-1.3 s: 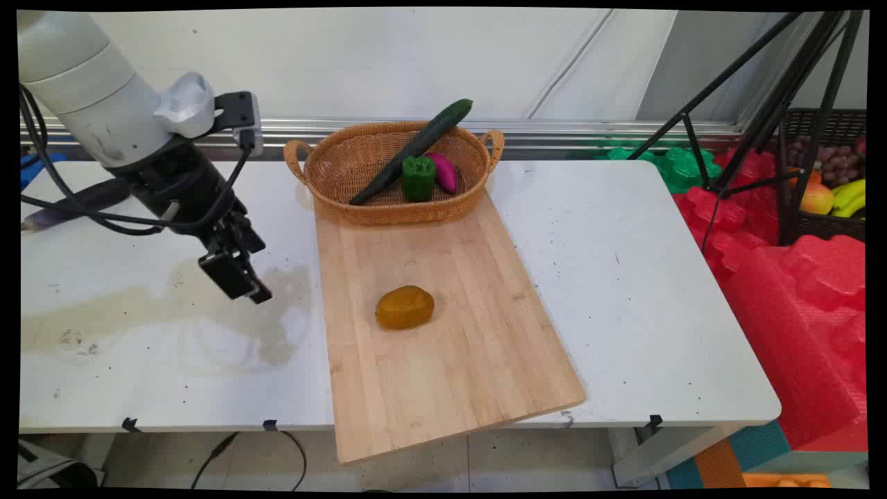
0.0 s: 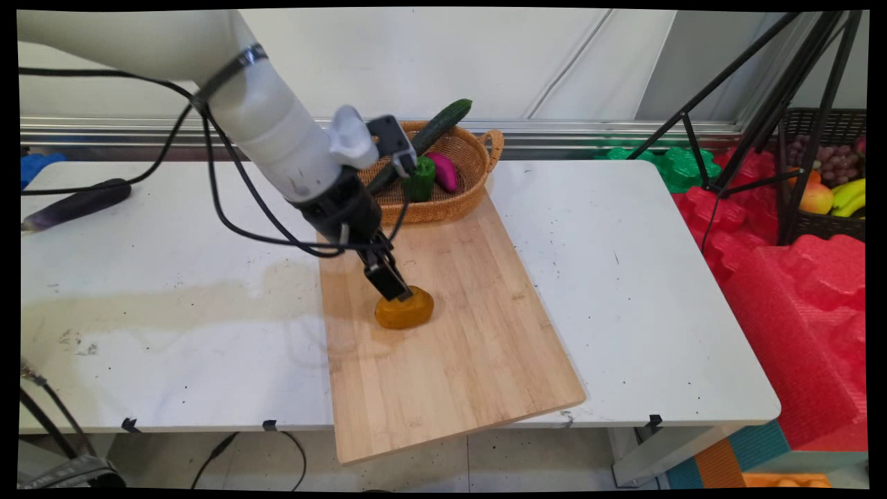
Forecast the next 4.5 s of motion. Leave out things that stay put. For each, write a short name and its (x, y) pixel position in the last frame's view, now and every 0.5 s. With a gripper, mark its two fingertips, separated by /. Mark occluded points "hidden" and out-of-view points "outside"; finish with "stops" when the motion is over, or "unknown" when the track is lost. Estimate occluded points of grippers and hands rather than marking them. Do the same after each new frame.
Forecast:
yellow-brown potato: (405, 308) (405, 308) (405, 308) (405, 311) (408, 287) (408, 214) (391, 181) (370, 160) (352, 143) (353, 154)
black robot gripper: (405, 297)/(389, 269) (411, 314)/(395, 282) (416, 330)/(400, 295) (410, 329)/(402, 300) (414, 302)/(405, 277) (418, 224)/(407, 204) (403, 187)/(389, 173) (383, 164)/(366, 153) (366, 144)/(346, 137) (370, 154)/(342, 143)

